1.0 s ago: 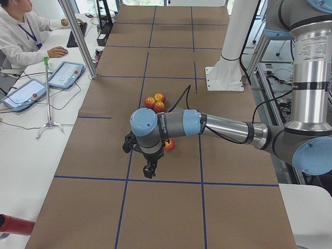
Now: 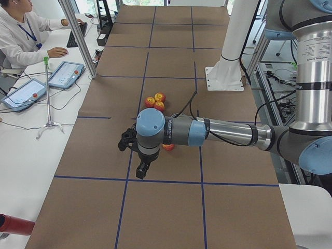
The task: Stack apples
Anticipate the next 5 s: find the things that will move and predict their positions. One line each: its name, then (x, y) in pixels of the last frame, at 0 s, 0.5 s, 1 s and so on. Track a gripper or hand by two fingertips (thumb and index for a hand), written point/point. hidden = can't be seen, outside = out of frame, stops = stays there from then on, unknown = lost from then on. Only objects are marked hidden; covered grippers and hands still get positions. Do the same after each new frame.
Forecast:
red-yellow apple: (169, 144) (169, 144) (169, 144) (169, 144) (168, 144) (167, 141) (167, 139) (164, 124) (161, 109) (158, 93) (157, 94)
black robot gripper: (140, 178)/(144, 176) (148, 168)/(151, 164) (156, 158)/(159, 153) (164, 150)/(166, 143) (165, 150)/(166, 143) (164, 148)/(166, 141) (163, 146)/(165, 139) (161, 131)/(162, 125) (159, 115)/(160, 109) (156, 100)/(157, 94) (155, 101)/(156, 95)
human hand on the right: (77, 24)/(84, 23) (77, 24)/(84, 23) (77, 24)/(84, 23) (77, 24)/(83, 23) (76, 24)/(82, 23) (73, 26)/(79, 25) (69, 28)/(75, 27) stops

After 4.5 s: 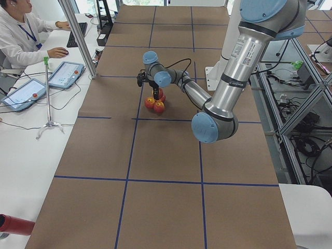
black robot gripper: (156, 100)/(157, 94) (155, 101)/(156, 95) (155, 102)/(156, 95) (154, 102)/(155, 96) (155, 101)/(156, 94) (147, 96)/(148, 91) (139, 125)/(141, 121) (131, 154)/(135, 150) (137, 169)/(141, 166) (141, 178)/(145, 176) (140, 176)/(144, 173)

